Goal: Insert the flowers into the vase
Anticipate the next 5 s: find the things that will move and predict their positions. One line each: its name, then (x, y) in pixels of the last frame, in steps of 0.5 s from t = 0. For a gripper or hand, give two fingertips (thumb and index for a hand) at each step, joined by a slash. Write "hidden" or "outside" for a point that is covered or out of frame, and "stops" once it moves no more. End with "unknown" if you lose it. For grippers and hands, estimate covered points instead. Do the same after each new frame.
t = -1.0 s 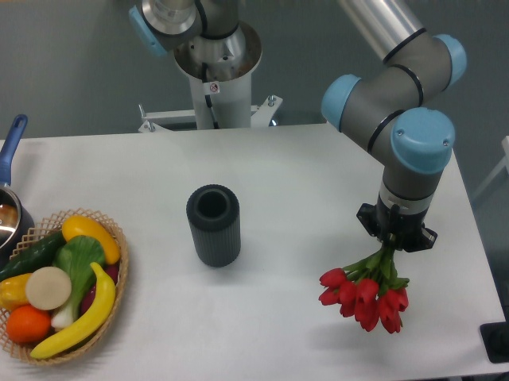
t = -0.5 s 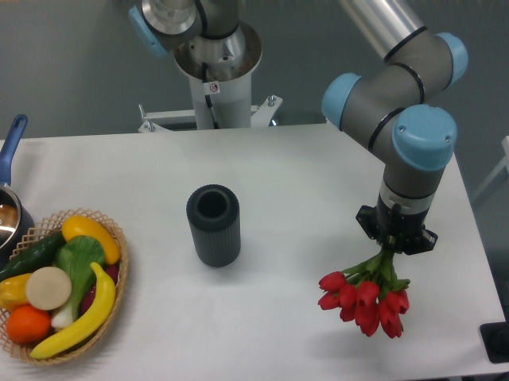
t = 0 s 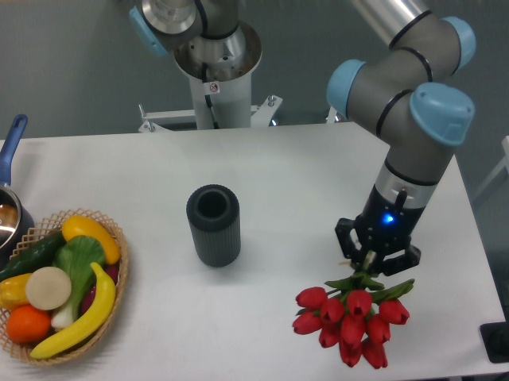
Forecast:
red tulip bouquet: (354, 315) (338, 314) (278, 241) (246, 166) (230, 126) (225, 126) (220, 149) (215, 171) (217, 171) (219, 169) (220, 180)
gripper: (361, 282)/(357, 280) (323, 299)/(318, 296) (261, 253)/(256, 249) (234, 205)/(227, 199) (214, 165)/(208, 159) (214, 168)/(207, 162) (211, 186)/(202, 178) (216, 204)/(203, 192) (218, 209)/(203, 195) (223, 211)/(200, 189) (239, 210)/(204, 180)

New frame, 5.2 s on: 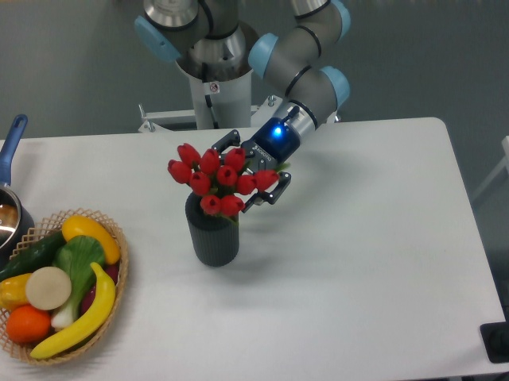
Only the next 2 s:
human hand: outside outside (177, 328)/(189, 325) (183, 283)/(224, 281) (186, 254)/(241, 243)
gripper: (242, 209)/(207, 179) (247, 209)/(211, 179) (268, 195)/(229, 169) (340, 182)/(297, 165) (410, 201)/(366, 185)

